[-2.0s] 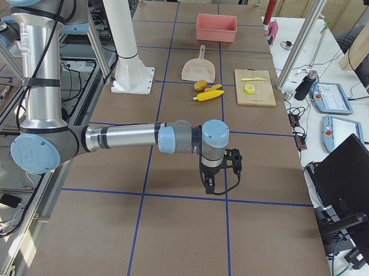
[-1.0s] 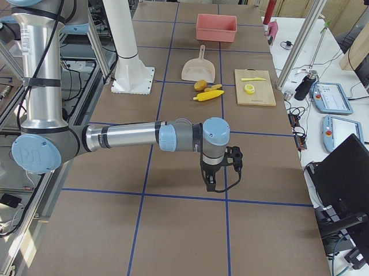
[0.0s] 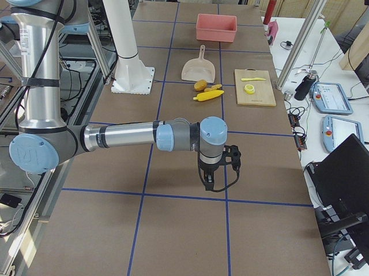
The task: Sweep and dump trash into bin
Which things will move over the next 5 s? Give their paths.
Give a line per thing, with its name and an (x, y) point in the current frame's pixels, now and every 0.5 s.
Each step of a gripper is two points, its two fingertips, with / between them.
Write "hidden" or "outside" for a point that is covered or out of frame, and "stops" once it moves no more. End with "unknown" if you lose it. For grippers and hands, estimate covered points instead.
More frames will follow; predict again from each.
beige hand brush with black bristles: hidden hidden (195, 132) (195, 132) (195, 132) (195, 132) (195, 132) (195, 132) (196, 132) (203, 122) (210, 113)
robot's left gripper: outside outside outside outside outside/(215, 2) (217, 1)/(212, 4) (213, 7)/(206, 10) (208, 15)/(199, 17) (200, 29)/(190, 29) (204, 35)/(193, 36) (206, 40)/(195, 42)
robot's right gripper: (206, 167)/(208, 187) (208, 157)/(209, 176) (205, 128)/(205, 144) (198, 120)/(199, 134) (192, 121)/(192, 134) (188, 122)/(188, 135) (182, 121)/(182, 133) (182, 125)/(181, 137) (181, 128)/(181, 135) (183, 127)/(183, 131) (191, 115)/(191, 119)

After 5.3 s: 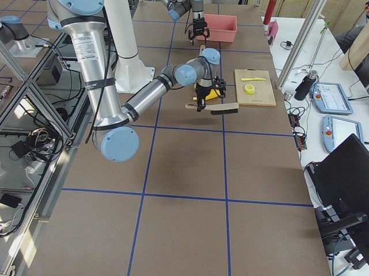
beige hand brush with black bristles: (214, 108) (212, 103) (210, 98) (205, 96) (200, 95) (196, 93) (195, 88) (193, 84) (193, 79) (194, 73) (193, 72)
yellow corn cob: (209, 95) (209, 95) (209, 95) (209, 94) (209, 93) (209, 91) (209, 88) (209, 84) (209, 81) (208, 78) (203, 80)
yellow-brown potato: (201, 85) (201, 85) (201, 85) (201, 85) (201, 84) (200, 83) (200, 79) (200, 75) (199, 72) (199, 67) (200, 67)
tan ginger root: (213, 88) (213, 88) (213, 88) (214, 88) (215, 88) (215, 87) (216, 84) (216, 82) (217, 80) stops
robot's left gripper: (205, 45)/(194, 47) (206, 48)/(194, 49) (207, 50)/(196, 51) (207, 53)/(196, 54) (207, 54)/(195, 54) (207, 53)/(196, 54) (208, 52)/(196, 53) (208, 52)/(197, 53) (208, 52)/(197, 53) (206, 54)/(196, 54) (202, 54)/(198, 54)
robot's right gripper: (198, 107)/(199, 111) (196, 101)/(197, 104) (195, 97)/(196, 100) (191, 97)/(191, 99) (184, 94)/(185, 96) (184, 93)/(184, 96) (183, 89)/(183, 91) (181, 83)/(181, 86) (181, 78)/(180, 81) (181, 71)/(181, 74) (182, 66)/(181, 69)

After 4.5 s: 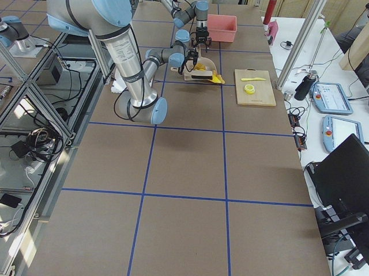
beige hand brush with black bristles: (194, 73) (193, 72) (192, 71) (191, 70) (190, 78) (188, 86) (187, 89) (187, 90) (187, 89) (190, 85) (192, 81)
yellow corn cob: (208, 78) (203, 80) (198, 83) (194, 85) (193, 85) (192, 84) (193, 83) (193, 83) (195, 82) (198, 80) (200, 78)
robot's right gripper: (182, 71)/(181, 74) (182, 66)/(181, 69) (179, 62)/(178, 65) (178, 65)/(177, 68) (176, 75)/(176, 78) (174, 86)/(175, 88) (171, 91)/(171, 93) (170, 93)/(171, 95) (174, 89)/(174, 91) (176, 85)/(176, 87) (179, 82)/(179, 84)

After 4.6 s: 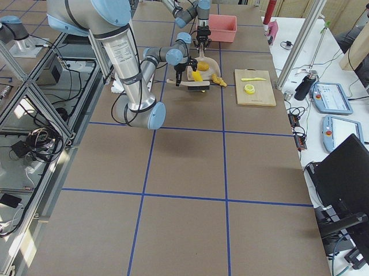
beige hand brush with black bristles: (190, 84) (192, 80) (194, 77) (196, 74) (197, 71) (197, 68) (198, 74) (207, 80) (215, 86) (218, 86) (221, 86)
yellow corn cob: (198, 80) (200, 77) (202, 75) (203, 74) stops
robot's right gripper: (177, 84)/(177, 86) (179, 81)/(179, 83) (182, 76)/(181, 79) (184, 70)/(184, 73) (186, 66)/(185, 69) (185, 65)/(184, 68) (186, 71)/(185, 74) (191, 79)/(192, 81) (201, 89)/(203, 91) (208, 92)/(210, 94) (208, 90)/(210, 91)

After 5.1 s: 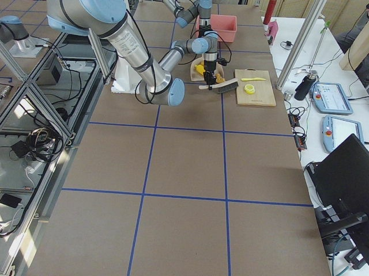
beige hand brush with black bristles: (221, 86) (217, 81) (213, 77) (215, 71) (217, 68) (218, 78) (215, 96) (208, 116) (198, 136) (193, 145) (191, 151)
beige dustpan: (206, 66) (206, 66) (206, 66) (207, 66) (208, 66) (213, 63) (224, 54) (231, 40) (232, 20) (226, 12) (220, 7)
yellow corn cob: (205, 72) (207, 72) (208, 73) (209, 73) (210, 74) (215, 69) (226, 59) (233, 44) (235, 22) (229, 14) (221, 9)
yellow-brown potato: (206, 66) (207, 66) (208, 66) (209, 66) (210, 66) (214, 62) (223, 52) (228, 38) (228, 18) (222, 9) (215, 4)
tan ginger root: (220, 79) (218, 74) (216, 69) (218, 69) (219, 69) (223, 64) (234, 54) (239, 39) (237, 18) (231, 10) (223, 5)
robot's left gripper: (204, 54)/(203, 54) (204, 54)/(203, 54) (204, 54)/(204, 54) (204, 54)/(204, 54) (204, 54)/(204, 54) (206, 53)/(205, 53) (213, 48)/(213, 48) (223, 31)/(222, 31) (220, 11)/(220, 12) (210, 3)/(210, 3) outside
robot's right gripper: (208, 89)/(209, 90) (201, 86)/(203, 87) (199, 80)/(201, 81) (199, 75)/(200, 77) (203, 68)/(204, 70) (205, 78)/(206, 81) (201, 96)/(202, 99) (194, 115)/(194, 118) (182, 133)/(182, 137) (176, 149)/(176, 153) (175, 150)/(175, 154)

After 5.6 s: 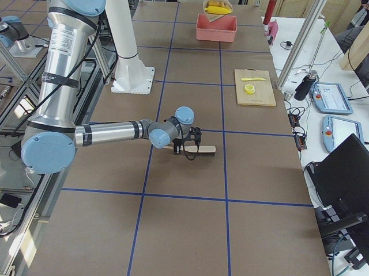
beige dustpan: (217, 7) (218, 5) (218, 3) (220, 4) (221, 15) (212, 38) (202, 54) (201, 59) (199, 64) (198, 67) (198, 67)
yellow-brown potato: (214, 4) (216, 16) (218, 28) (222, 28) hidden (222, 28) stops
robot's left gripper: outside outside outside outside outside (208, 25)/(207, 25) (200, 43)/(200, 43) (198, 52)/(197, 52) (198, 55)/(196, 55) (205, 52)/(193, 52) (222, 31)/(211, 35)
robot's right gripper: (175, 147)/(175, 152) (175, 143)/(175, 154) (182, 140)/(182, 154) (206, 135)/(205, 151) (215, 152)/(216, 170) (214, 163)/(213, 183) (212, 167)/(211, 186) (213, 170)/(212, 190) (208, 165)/(207, 184) (207, 165)/(205, 184) (198, 165)/(197, 185)

